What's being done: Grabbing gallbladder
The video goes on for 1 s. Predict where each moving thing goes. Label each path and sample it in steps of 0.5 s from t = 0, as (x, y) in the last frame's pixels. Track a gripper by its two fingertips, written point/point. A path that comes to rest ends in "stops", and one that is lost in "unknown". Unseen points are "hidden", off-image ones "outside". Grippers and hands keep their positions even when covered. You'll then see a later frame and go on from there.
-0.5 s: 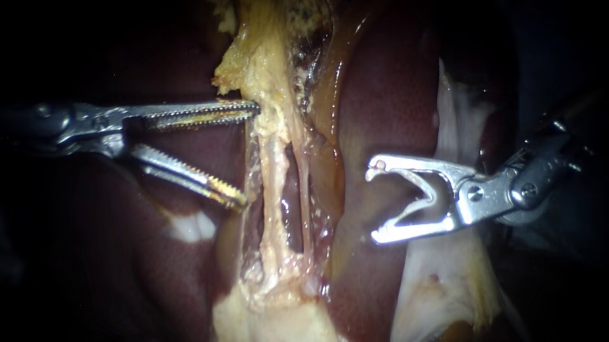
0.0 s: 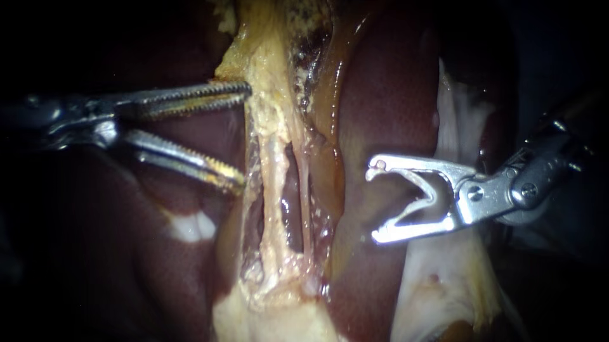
left gripper: (249, 91)/(242, 185) (213, 15)/(222, 89) (242, 44)/(255, 90)

